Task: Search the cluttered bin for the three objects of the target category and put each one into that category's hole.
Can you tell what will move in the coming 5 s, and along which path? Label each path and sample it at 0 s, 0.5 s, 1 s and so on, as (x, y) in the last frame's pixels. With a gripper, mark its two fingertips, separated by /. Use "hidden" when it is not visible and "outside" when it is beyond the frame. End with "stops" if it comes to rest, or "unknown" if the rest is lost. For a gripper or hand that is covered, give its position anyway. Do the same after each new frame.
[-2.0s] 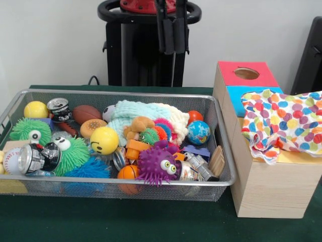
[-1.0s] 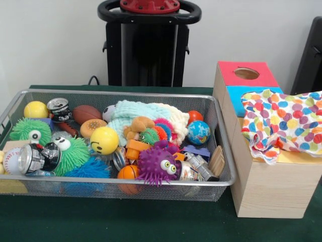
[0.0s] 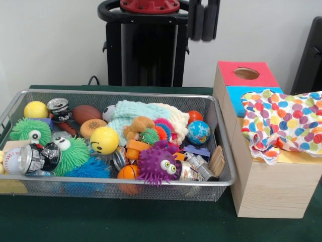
gripper: (194, 41)/(194, 41) (186, 78)/(186, 78) (188, 90)/(188, 90) (221, 78)/(221, 78) (246, 70)/(246, 70) (237, 82)/(237, 82) (231, 92)/(231, 92) (262, 97)/(262, 97) (271, 102)/(271, 102) (221, 116)/(221, 116) (194, 145)/(194, 145)

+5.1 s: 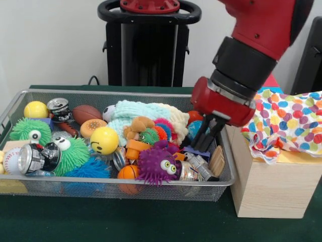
polka-dot tissue paper: (283, 125) (294, 125) (284, 124) stops
gripper: (194, 147)/(194, 147) (230, 137)/(230, 137) (271, 64)/(271, 64) outside outside outside outside (247, 55)/(247, 55) (239, 92)/(239, 92) (255, 103)/(255, 103) (269, 105)/(269, 105)

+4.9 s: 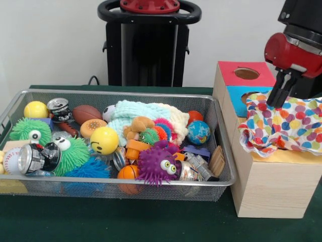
polka-dot tissue paper: (284, 124) (283, 124) (280, 123) (283, 124) (283, 124) (283, 124) (290, 124) (291, 123) (284, 123) stops
gripper: (269, 104)/(269, 104) (250, 112)/(250, 112) (228, 118)/(228, 118) (241, 103)/(241, 103) (260, 92)/(260, 92) (221, 106)/(221, 106) (251, 112)/(251, 112) (311, 92)/(311, 92) outside (293, 52)/(293, 52) (278, 58)/(278, 58)

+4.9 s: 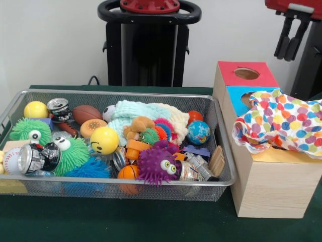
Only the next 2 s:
polka-dot tissue paper: (283, 123) (283, 123) (282, 123) (278, 124) (277, 129)
gripper: (278, 57)/(278, 57) (277, 72)/(277, 72) (256, 98)/(256, 98) (234, 127)/(234, 127) (241, 132)/(241, 132)

